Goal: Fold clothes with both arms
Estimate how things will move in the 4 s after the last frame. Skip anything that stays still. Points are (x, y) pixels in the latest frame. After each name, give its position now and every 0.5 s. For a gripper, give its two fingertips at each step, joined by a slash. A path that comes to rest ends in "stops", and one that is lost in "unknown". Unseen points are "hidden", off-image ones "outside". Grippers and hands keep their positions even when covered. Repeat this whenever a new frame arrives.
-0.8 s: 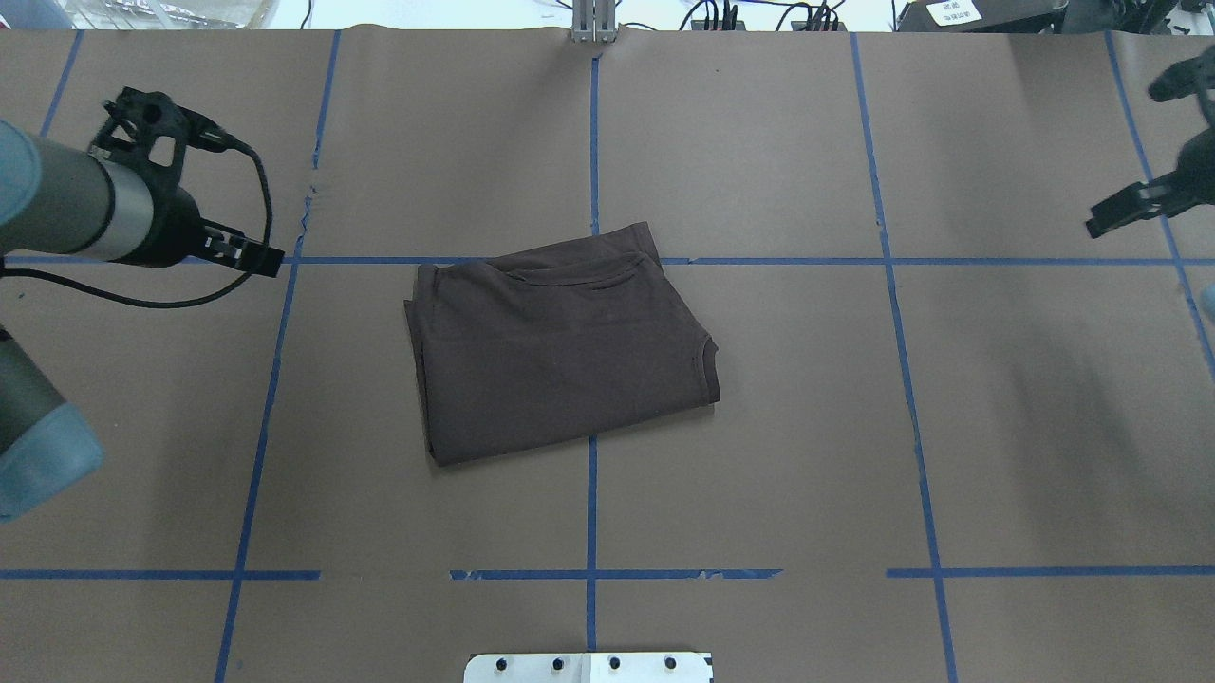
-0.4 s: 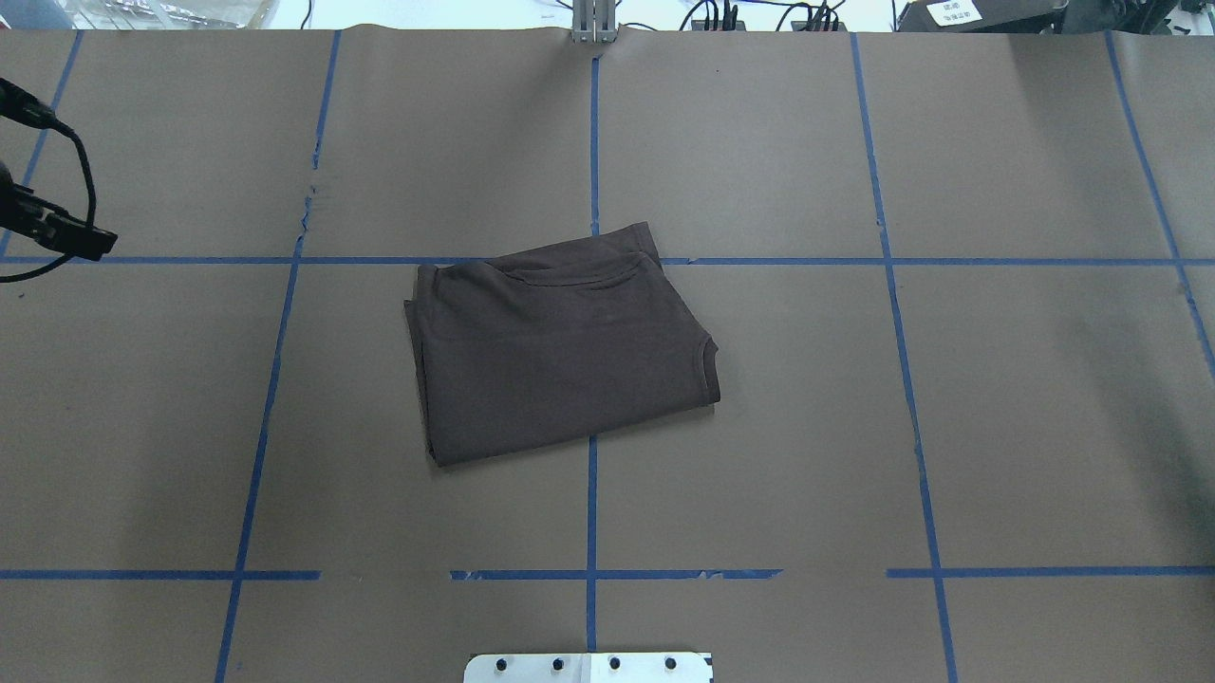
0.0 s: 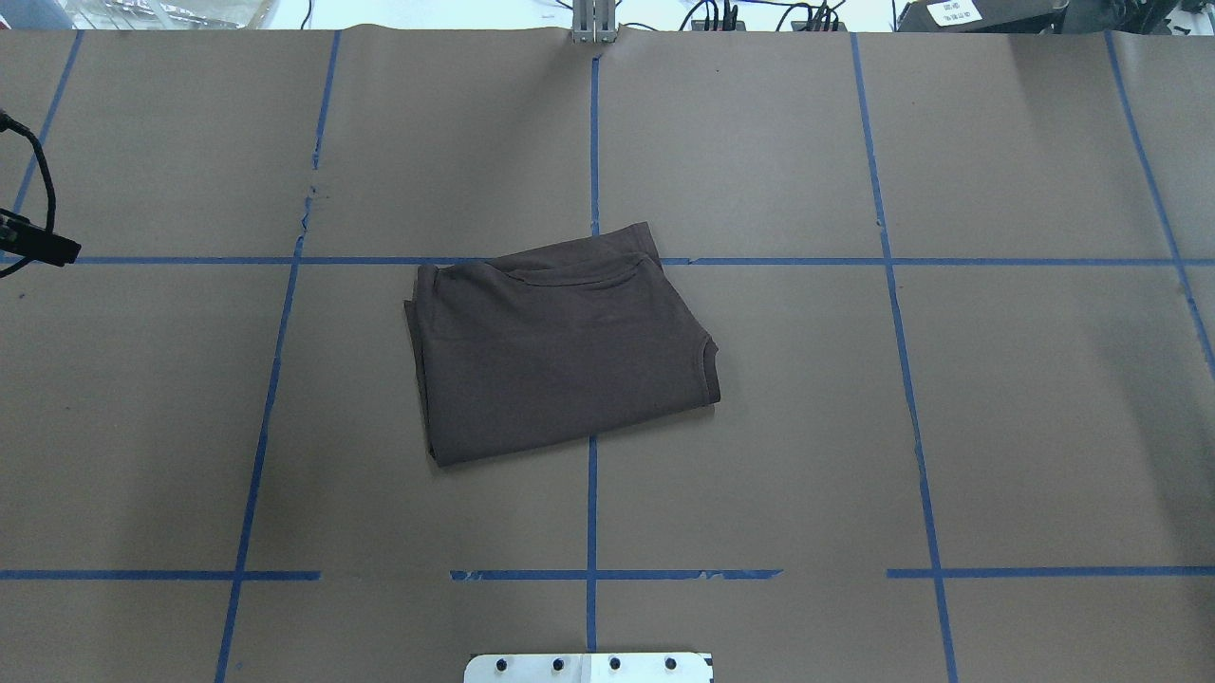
robot's left gripper: outside/(28, 256) outside outside outside outside stops

